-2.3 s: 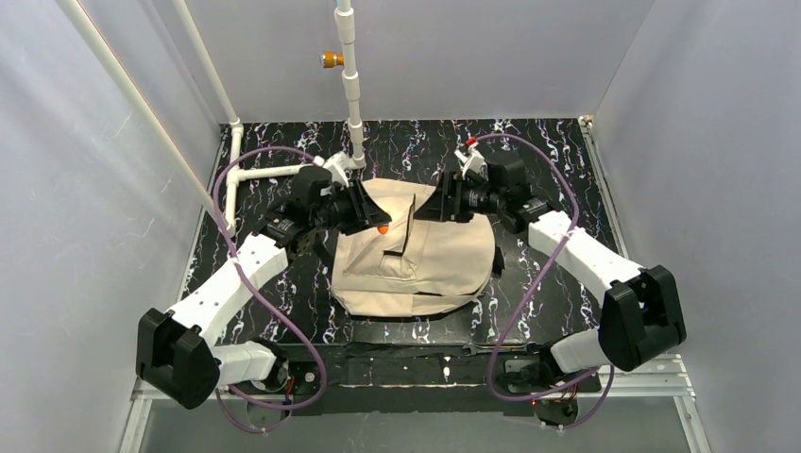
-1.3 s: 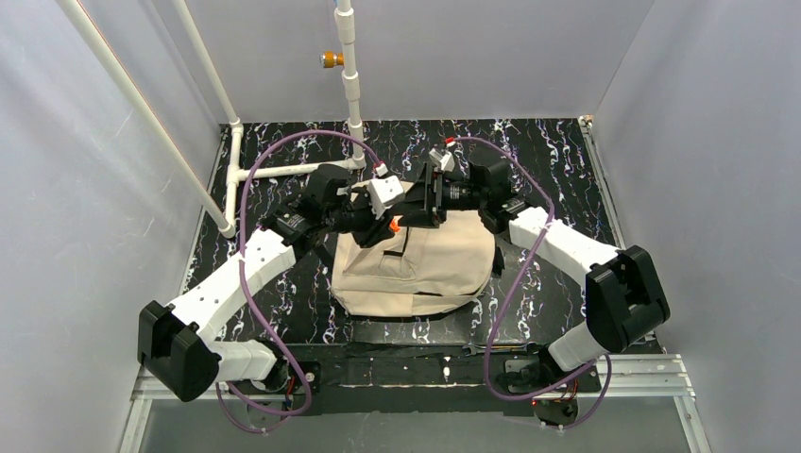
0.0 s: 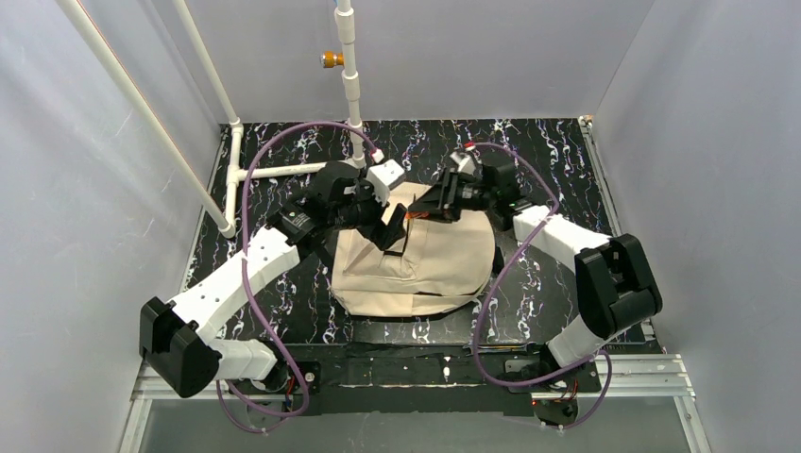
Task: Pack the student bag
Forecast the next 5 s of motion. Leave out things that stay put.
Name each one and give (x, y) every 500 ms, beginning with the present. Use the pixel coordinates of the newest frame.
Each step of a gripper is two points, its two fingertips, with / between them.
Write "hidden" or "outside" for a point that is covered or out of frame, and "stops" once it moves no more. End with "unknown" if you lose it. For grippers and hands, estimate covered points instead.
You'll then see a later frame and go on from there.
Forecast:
beige backpack: (412, 250) (412, 250) (409, 250) (407, 250) (407, 251) (407, 252) (407, 252) (407, 252) (402, 256) (398, 260) (396, 262)
orange-tipped marker: (418, 215) (426, 230) (413, 231) (403, 230) hidden hidden hidden hidden hidden hidden hidden
robot's left gripper: (386, 206)/(405, 230) (377, 231)/(398, 234) (352, 237)/(370, 234) (363, 238)/(377, 235) (360, 244)/(375, 241) (395, 258)/(408, 259) (365, 256)/(388, 255) (360, 273)/(381, 270) (358, 271)/(383, 268) (381, 241)/(396, 235) (391, 241)/(403, 234)
robot's right gripper: (409, 207)/(414, 213) (420, 223)/(426, 228) (395, 227)/(401, 231) (385, 224)/(395, 230) (396, 222)/(412, 227) (415, 221)/(429, 223) (411, 203)/(435, 203) (405, 213)/(426, 211) (411, 215)/(412, 214) (402, 216)/(405, 218) (399, 216)/(408, 219)

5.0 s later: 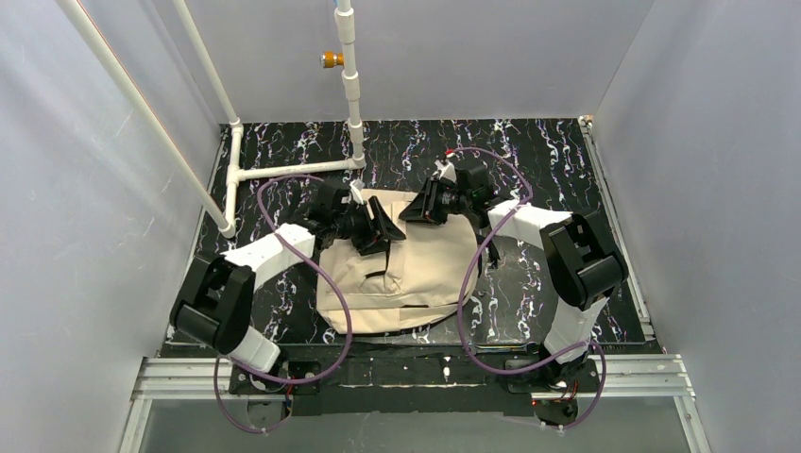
robot's left gripper: (393, 245)/(405, 238) (344, 241)/(364, 234) (326, 286)/(349, 272) (336, 283)/(357, 270) (352, 289)/(360, 283) (349, 291)/(359, 285) (358, 292)/(369, 284) (366, 284)/(374, 278) (366, 282)/(381, 281) (393, 257)/(406, 259) (403, 247)/(404, 247)
robot's right gripper: (399, 215)/(404, 218) (392, 236)/(412, 223) (377, 282)/(379, 257) (371, 279)/(371, 267) (374, 265)/(374, 265) (380, 252)/(382, 249) (377, 248)/(377, 248) (381, 237)/(381, 237) (389, 219)/(389, 219) stops

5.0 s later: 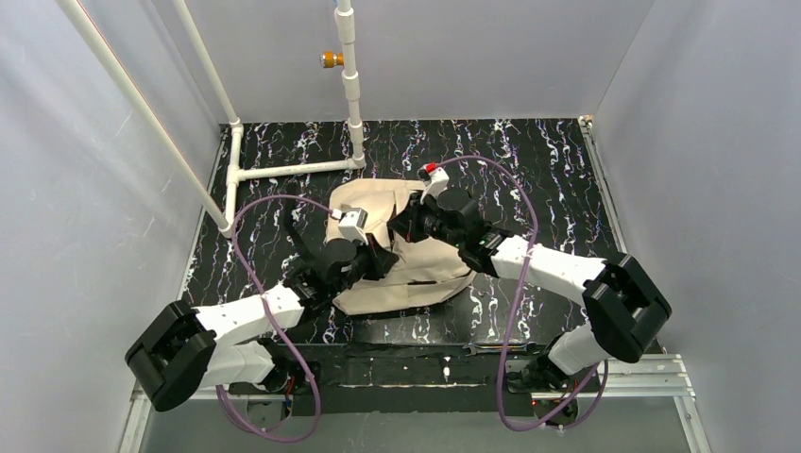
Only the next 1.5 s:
robot's left gripper: (398, 257)/(398, 257) (396, 275)/(396, 275) (395, 275)/(395, 275) (388, 268)/(404, 271)
robot's right gripper: (390, 220)/(390, 220) (385, 189)/(385, 189) (383, 176)/(383, 176) (396, 154)/(425, 151)

